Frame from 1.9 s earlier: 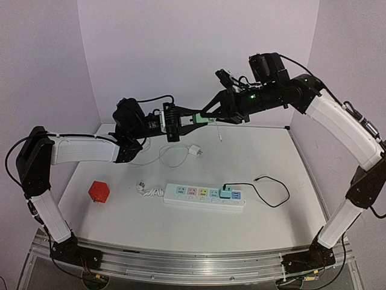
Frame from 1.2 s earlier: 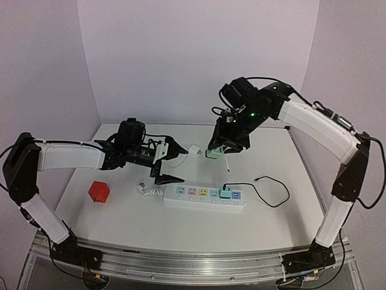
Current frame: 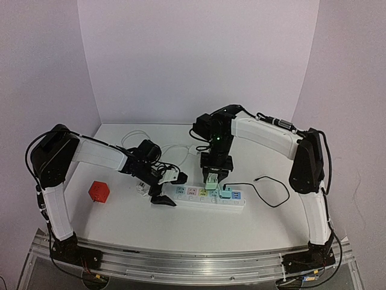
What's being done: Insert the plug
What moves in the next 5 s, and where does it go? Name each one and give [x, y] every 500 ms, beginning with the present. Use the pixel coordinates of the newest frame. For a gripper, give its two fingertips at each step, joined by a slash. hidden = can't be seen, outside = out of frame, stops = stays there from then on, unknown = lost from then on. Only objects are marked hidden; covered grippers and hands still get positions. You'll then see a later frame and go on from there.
green charger plug: [211, 183] [213, 187] [215, 187] [215, 187] [215, 188] [215, 188] [215, 191] [217, 190] stops
robot's left gripper: [180, 183]/[175, 205] [181, 185]/[176, 204] [181, 185]/[177, 204] [181, 185]/[177, 204] [181, 185]/[177, 205] [181, 187]/[178, 205] [181, 187]/[179, 205] [183, 188]/[180, 205] [205, 173]/[203, 190] [204, 170]/[205, 187] [202, 173]/[205, 188]
robot's right gripper: [206, 181]/[216, 183] [208, 185]/[218, 186] [210, 186]/[220, 186] [210, 186]/[220, 187] [211, 186]/[220, 186] [210, 187]/[220, 187] [211, 190]/[220, 191] [213, 188]/[222, 189] stops

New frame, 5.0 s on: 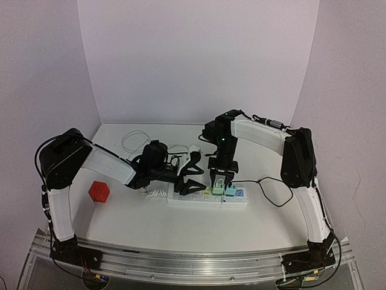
teal charger with black cable: [230, 190] [231, 190] [232, 191] [232, 191] [231, 189] [232, 185] stops
robot's left gripper: [203, 173]/[205, 188] [202, 173]/[205, 187] [202, 172]/[205, 187] [202, 173]/[205, 187] [202, 173]/[204, 187] [202, 173]/[204, 188] [191, 179]/[194, 194] [192, 181]/[194, 195] [192, 181]/[194, 195] [190, 179]/[191, 193] [188, 178]/[189, 192]
robot's right gripper: [214, 186]/[223, 188] [214, 189]/[223, 190] [214, 189]/[223, 190] [214, 190]/[223, 191] [214, 185]/[223, 186] [214, 180]/[225, 180] [209, 176]/[226, 176] [215, 158]/[231, 159] [225, 180]/[238, 180] [225, 177]/[231, 178] [224, 177]/[233, 176]

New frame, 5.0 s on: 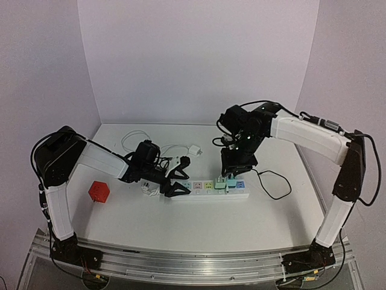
robot's left gripper: [187, 178]/[189, 192] [180, 177]/[180, 195] [177, 181]/[175, 200] stops
robot's right gripper: [224, 175]/[233, 174] [228, 173]/[232, 159] [232, 181]/[231, 169] [232, 183]/[232, 180] [232, 185]/[231, 181] [231, 187]/[231, 180] [229, 186]/[228, 172] [223, 180]/[219, 158] [219, 188]/[216, 175] [218, 185]/[217, 180] [218, 186]/[217, 182]

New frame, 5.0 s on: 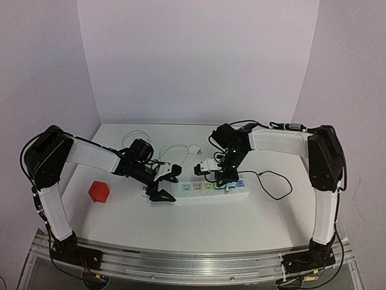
white charger with white cable: [195, 150] [195, 150] [195, 150] [195, 150] [195, 150] [195, 150] [183, 156] [172, 162] [164, 166] [177, 158] [160, 160]
robot's left gripper: [176, 182]/[174, 200] [178, 178]/[176, 196] [174, 160]/[177, 175] [140, 134]/[153, 139] [141, 138]/[156, 137] [157, 155]/[167, 156] [167, 144]/[167, 145] [170, 130]/[170, 131] [169, 118]/[169, 119] [169, 114]/[169, 115] [169, 110]/[169, 110]
robot's right gripper: [218, 186]/[217, 182] [216, 189]/[215, 179] [203, 173]/[205, 156] [197, 133]/[214, 119] [193, 134]/[210, 128] [199, 152]/[215, 146] [202, 151]/[218, 144] [203, 152]/[213, 139] [189, 170]/[194, 153] [176, 167]/[180, 148] [174, 164]/[178, 149]

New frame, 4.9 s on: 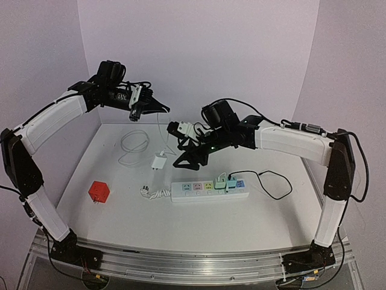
white charger with white cable: [159, 161] [165, 155] [167, 152] [171, 148] [178, 148] [176, 148] [184, 152] [196, 157] [208, 154] stops
robot's left gripper: [169, 110]/[169, 111] [170, 108]/[169, 109] [170, 106]/[170, 107] [171, 102]/[171, 103] [171, 101]/[171, 102] [170, 100]/[170, 101] [170, 102]/[170, 103] [169, 116]/[164, 137] [185, 148]/[179, 169] [205, 151]/[204, 165] [209, 151]/[208, 161]
robot's right gripper: [175, 164]/[179, 149] [173, 165]/[178, 149] [169, 163]/[175, 147] [169, 160]/[176, 144] [171, 148]/[176, 136] [171, 147]/[174, 139] [173, 147]/[174, 143] [188, 157]/[189, 153] [202, 154]/[204, 150] [207, 152]/[208, 147] [207, 152]/[207, 147]

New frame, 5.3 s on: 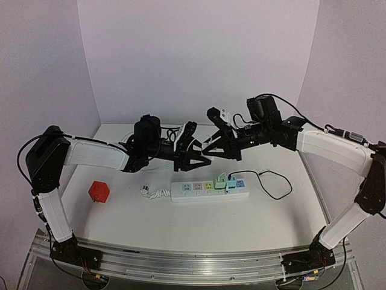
white charger with white cable: [208, 152] [207, 152] [208, 152] [209, 152] [211, 154] [214, 156] [213, 156] [213, 153] [215, 158] [214, 162] [212, 163]
robot's left gripper: [211, 152]/[210, 162] [211, 152]/[210, 162] [211, 152]/[210, 161] [204, 148]/[204, 157] [195, 140]/[191, 160] [190, 136]/[187, 155] [196, 130]/[192, 149] [205, 133]/[199, 152] [193, 135]/[181, 162] [197, 130]/[189, 156] [204, 142]/[195, 164]
robot's right gripper: [204, 151]/[204, 147] [203, 151]/[203, 147] [203, 151]/[203, 146] [205, 150]/[206, 146] [207, 153]/[208, 149] [209, 157]/[209, 152] [208, 153]/[208, 148] [206, 153]/[207, 148] [212, 154]/[213, 149] [209, 166]/[209, 161] [204, 161]/[205, 155]

